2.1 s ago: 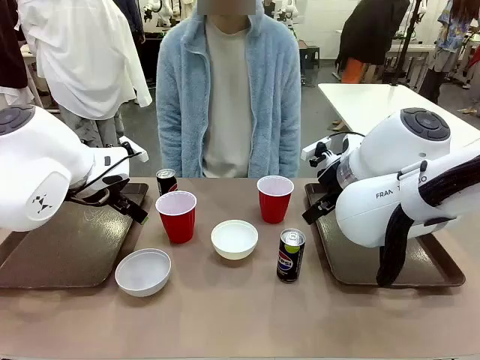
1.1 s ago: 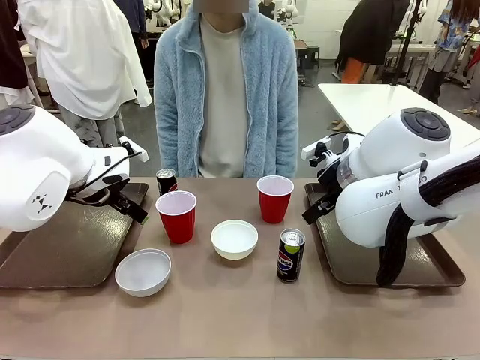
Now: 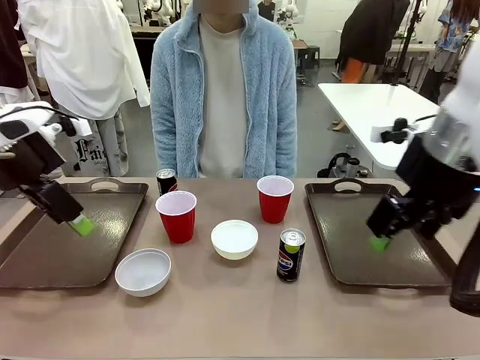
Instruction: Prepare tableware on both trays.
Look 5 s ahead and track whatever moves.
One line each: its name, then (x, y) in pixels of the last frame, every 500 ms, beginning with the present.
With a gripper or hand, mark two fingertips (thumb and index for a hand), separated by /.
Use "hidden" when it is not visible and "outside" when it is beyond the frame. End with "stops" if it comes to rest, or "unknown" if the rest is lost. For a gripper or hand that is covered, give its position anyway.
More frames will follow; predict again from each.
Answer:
red plastic cup: (275, 199) (275, 199) (275, 199) (275, 199) (275, 199) (275, 199) (275, 199) (275, 198) (258, 158) (246, 104) (278, 119)
hand on the right: outside outside outside outside outside outside (267, 172)/(283, 181) (263, 179)/(297, 194) (244, 156)/(267, 166) (232, 113)/(244, 124) (262, 123)/(286, 132)
robot's left gripper: (87, 232)/(66, 221) (83, 231)/(59, 221) (47, 200)/(46, 217) outside outside outside outside outside outside outside outside
robot's right gripper: (425, 237)/(378, 247) (422, 239)/(375, 247) (445, 209)/(427, 180) outside outside outside stops

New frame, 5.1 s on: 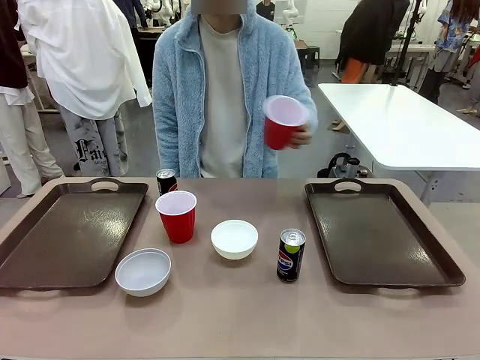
red plastic cup: (284, 122) (352, 162) (380, 182) (381, 186) stops
white plastic bowl: (143, 272) (143, 272) (143, 272) (143, 272) (144, 272) (145, 272) (147, 272) (142, 269) (119, 252) (109, 240) (89, 223)
hand on the left: outside outside outside outside outside outside outside outside outside (191, 165)/(185, 170) (199, 172)/(175, 178)
hand on the right: (268, 124)/(294, 134) (333, 158)/(363, 157) (360, 178)/(390, 171) (337, 182)/(358, 178) (288, 176)/(295, 181) outside outside outside outside outside outside
robot's left gripper: outside (57, 192)/(20, 204) (110, 227)/(74, 223) (125, 254)/(93, 244) (136, 264)/(115, 256) (139, 264)/(126, 259) (135, 263)/(130, 261) (128, 262)/(127, 261) (94, 241)/(93, 240) (91, 238)/(90, 238) (71, 210)/(70, 210)

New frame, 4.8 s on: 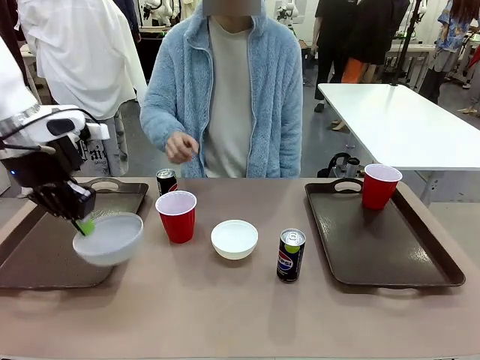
red plastic cup: (177, 216) (177, 216) (178, 205) (109, 182) (79, 195) stops
white plastic bowl: (108, 238) (61, 200) (53, 214) (63, 222) (5, 236) (29, 222) (69, 218) (77, 240) stops
hand on the left: (197, 151)/(190, 157) (202, 204)/(153, 210) (198, 193)/(155, 198) (130, 172)/(81, 167) (95, 191)/(53, 182) (79, 152)/(64, 154) outside outside outside outside outside
robot's left gripper: (87, 229)/(86, 229) (40, 199)/(39, 199) (30, 215)/(29, 215) (41, 221)/(40, 221) outside outside (48, 217)/(47, 217) (62, 238)/(50, 238) (66, 229)/(44, 229) (51, 224)/(18, 224) (34, 221)/outside

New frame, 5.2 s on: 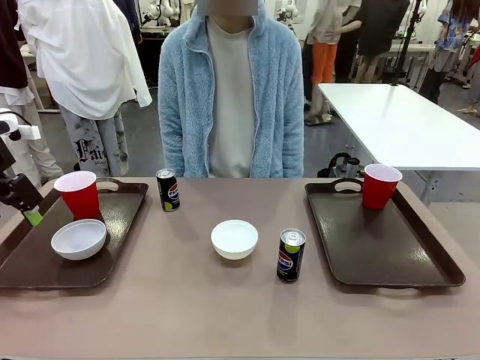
black Pepsi can: (290, 255) (290, 255) (290, 255) (290, 255) (290, 254) (280, 230) (232, 111) (261, 132) (290, 153) (319, 174) (348, 197)
hand on the right: outside outside (262, 169)/(272, 175) (265, 189)/(280, 195) (270, 221)/(293, 227) (266, 224)/(291, 229) (223, 112)/(227, 117) (251, 130)/(259, 133) (279, 148)/(292, 150) (307, 166)/(324, 166) (335, 195)/(361, 192)
robot's left gripper: (35, 224)/outside (27, 207)/outside outside outside outside stops
robot's right gripper: outside outside outside (434, 228)/(384, 212) (446, 223)/(396, 205) (435, 216)/(386, 201) (380, 186)/(338, 186) (335, 191)/(298, 200) (324, 186)/(288, 197) (409, 217)/(365, 226) (430, 220)/(385, 228)

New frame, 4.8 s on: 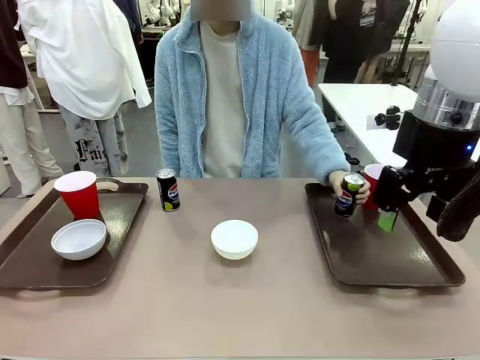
white plastic bowl: (235, 239) (235, 239) (235, 239) (235, 239) (235, 239) (235, 239) (235, 239) (235, 239) (235, 239) (234, 237) (235, 228)
black Pepsi can: (168, 190) (168, 190) (168, 190) (168, 190) (168, 190) (168, 190) (168, 190) (168, 190) (168, 190) (168, 189) (149, 185)
hand on the left: outside outside outside outside outside outside outside outside (186, 167)/(173, 175) (179, 180)/(156, 190) (161, 179)/(139, 185)
hand on the right: (339, 194)/(360, 191) (328, 196)/(363, 195) outside outside outside outside outside outside outside outside outside
robot's right gripper: (431, 220)/(385, 227) (430, 220)/(384, 228) (429, 219)/(384, 227) (350, 198)/(312, 207) (299, 203)/(264, 205) (295, 206)/(260, 207) (282, 209)/(248, 208) (268, 228)/(234, 226) (259, 243)/(248, 242) (254, 239)/(249, 239) (255, 231)/(254, 231)

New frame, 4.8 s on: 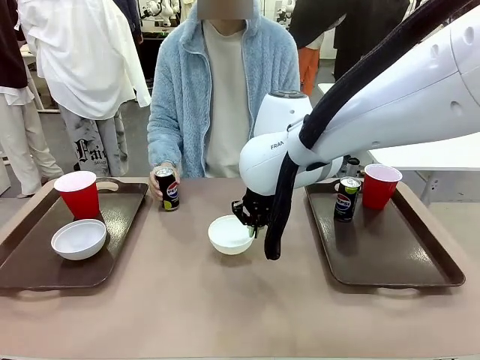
white plastic bowl: (232, 235) (241, 218) (324, 208) (380, 215) (383, 217) (378, 226) (373, 236) (370, 243) stops
black Pepsi can: (167, 189) (121, 179) (116, 188) stops
hand on the left: (179, 182)/(158, 188) (133, 175)/(109, 180) (128, 184)/(101, 187) (151, 176)/(138, 178) outside outside outside outside outside outside outside
robot's right gripper: (253, 236)/(252, 236) (266, 217)/(264, 217) (341, 202)/(340, 202) (411, 217)/(410, 217) (403, 216)/(401, 216) (395, 230)/(394, 231) (392, 235)/(373, 239) (403, 219)/(374, 225) (433, 210)/(395, 212) (452, 195)/(408, 196) (451, 199)/(408, 199)

